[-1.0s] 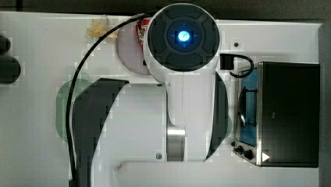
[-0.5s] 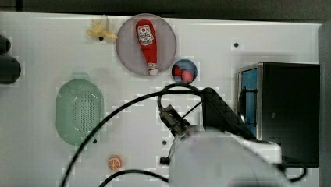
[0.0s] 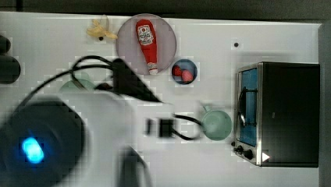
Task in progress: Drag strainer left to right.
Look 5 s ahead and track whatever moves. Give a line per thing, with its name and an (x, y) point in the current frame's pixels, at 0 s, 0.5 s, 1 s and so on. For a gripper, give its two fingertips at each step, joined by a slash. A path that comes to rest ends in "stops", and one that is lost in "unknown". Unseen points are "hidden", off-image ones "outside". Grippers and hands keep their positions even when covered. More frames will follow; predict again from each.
green oval strainer: (80, 112) (80, 112) (80, 112) (80, 112) (80, 112) (80, 111) (83, 111) (97, 111) (112, 111) (132, 109) (154, 111)
gripper: (143, 130)/(116, 100) (74, 134)/(60, 109) (48, 144)/(40, 119) (80, 125)/(78, 104) (96, 124)/(98, 104) (89, 124)/(90, 103) (97, 122)/(99, 102) (112, 123)/(115, 102) (128, 124)/(130, 104) (148, 119)/(150, 99) (170, 122)/(171, 102)

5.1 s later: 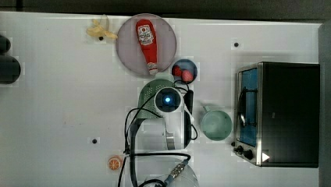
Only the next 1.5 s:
gripper: (173, 123)/(175, 102) (179, 123)/(180, 103) (174, 124)/(169, 102) (175, 130)/(158, 100)

